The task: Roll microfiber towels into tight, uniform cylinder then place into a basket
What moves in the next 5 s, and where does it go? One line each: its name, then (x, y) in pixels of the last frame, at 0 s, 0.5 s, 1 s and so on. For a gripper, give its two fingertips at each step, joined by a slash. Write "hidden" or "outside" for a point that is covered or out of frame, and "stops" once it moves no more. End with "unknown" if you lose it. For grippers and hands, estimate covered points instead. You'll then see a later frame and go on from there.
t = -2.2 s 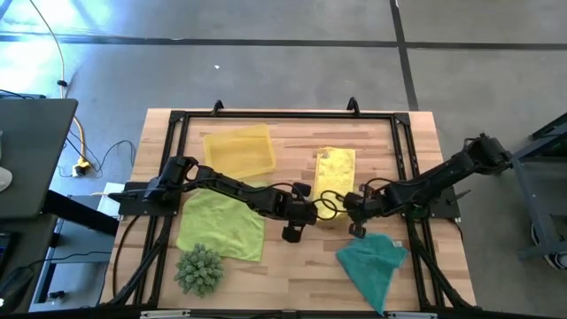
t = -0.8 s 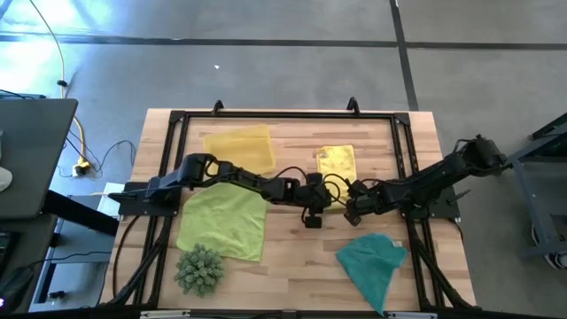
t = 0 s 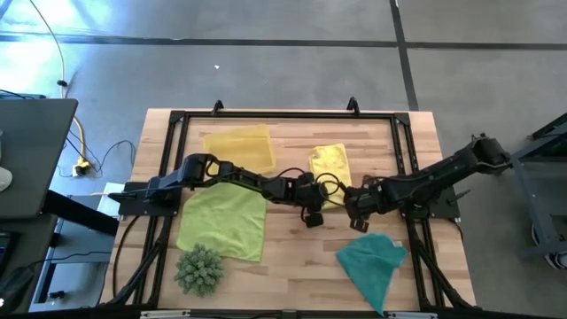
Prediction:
yellow microfiber towel: (331, 176) (310, 171) (311, 174) (311, 175) (311, 176) (311, 178) (312, 181) (314, 185) stops
robot's left gripper: (318, 202)/(319, 206) (304, 202)/(305, 205) (307, 205)/(308, 209) (308, 204)/(308, 208) (308, 204)/(309, 208) (309, 212)/(309, 216) (308, 207)/(310, 211) (308, 209)/(309, 214) (315, 218)/(314, 223) (313, 209)/(313, 220) (311, 211)/(312, 216)
robot's right gripper: (351, 209)/(353, 203) (343, 206)/(344, 199) (334, 211)/(332, 205) (332, 204)/(331, 197) (335, 207)/(333, 197) (335, 205)/(334, 196) (337, 204)/(337, 203) (337, 209)/(337, 209) stops

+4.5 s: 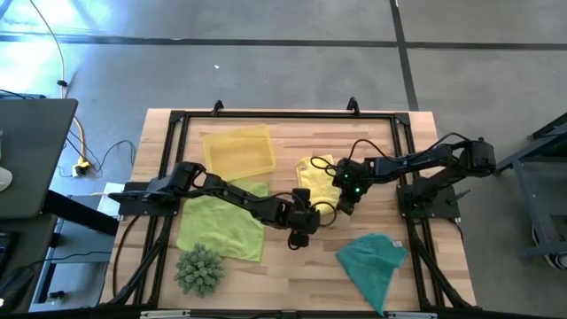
robot's left gripper: (313, 210)/(312, 220) (312, 212)/(312, 216) (310, 220)/(310, 220) (306, 220)/(306, 220) (307, 217)/(307, 217) (299, 214)/(299, 214) (299, 213)/(299, 213) (301, 214)/(302, 215) (300, 206)/(302, 212) (306, 209)/(307, 217) (306, 207)/(307, 213)

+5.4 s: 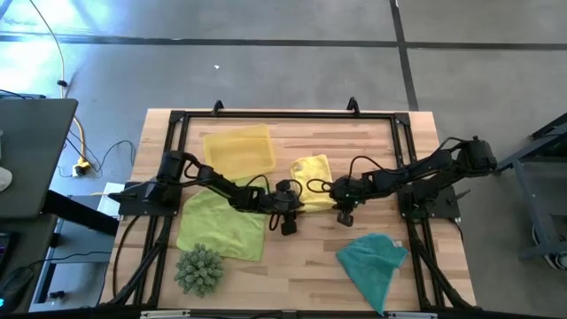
robot's right gripper: (333, 207)/(333, 205) (336, 211)/(335, 204) (333, 206)/(333, 199) (338, 206)/(337, 199) (343, 196)/(344, 189) (331, 206)/(331, 199) (341, 206)/(340, 197) (331, 212)/(329, 201) stops

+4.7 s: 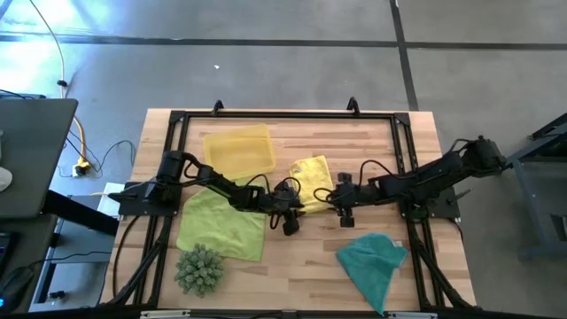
yellow microfiber towel: (312, 184) (312, 184) (312, 184) (312, 184) (312, 184) (312, 184) (312, 185) (311, 187) (311, 194) (314, 198) (317, 195)
robot's left gripper: (303, 209)/(305, 214) (303, 209)/(305, 214) (303, 209)/(305, 214) (303, 209)/(305, 214) (303, 209)/(305, 214) (303, 209)/(305, 214) (303, 208)/(305, 214) (303, 210)/(305, 215) (305, 217)/(306, 223) (310, 218)/(311, 224) (312, 217)/(312, 224)
robot's right gripper: (327, 208)/(326, 197) (330, 208)/(330, 198) (329, 208)/(329, 198) (328, 208)/(329, 198) (331, 207)/(331, 197) (328, 205)/(328, 195) (328, 209)/(328, 199) (329, 206)/(329, 205) (329, 213)/(329, 212) stops

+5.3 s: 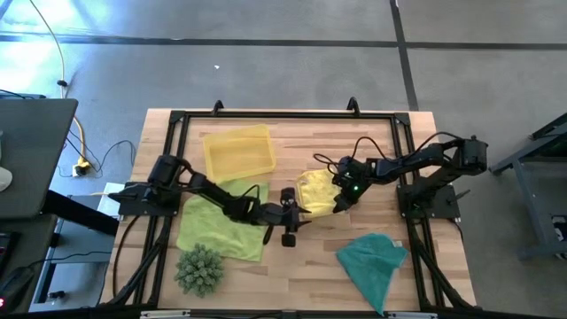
robot's right gripper: (333, 212)/(333, 212) (333, 212)/(333, 212) (333, 212)/(333, 211) (332, 212)/(332, 207) (339, 214)/(336, 209) (337, 215)/(336, 211) (337, 213)/(335, 205) (337, 212)/(335, 201) stops

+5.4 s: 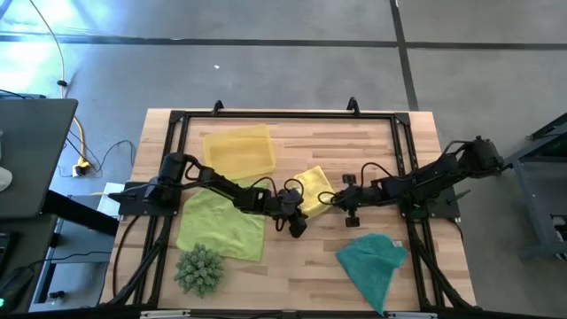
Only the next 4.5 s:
yellow microfiber towel: (315, 192) (315, 195) (315, 196) (315, 196) (315, 196) (313, 197) (311, 197) (310, 198) (308, 199) (305, 200)
robot's left gripper: (305, 219)/(306, 221) (296, 213)/(297, 220) (308, 208)/(310, 218) (307, 212)/(309, 220) (305, 217)/(307, 218) (302, 225)/(302, 225) (300, 226)/(300, 226) stops
robot's right gripper: (335, 204)/(335, 203) (336, 213)/(336, 213) (335, 212)/(335, 212) (335, 212)/(335, 212) (333, 212)/(333, 212) (333, 213)/(332, 208) (334, 215)/(331, 208) (332, 218)/(327, 206) (327, 219)/(323, 208) (324, 211)/(323, 207)

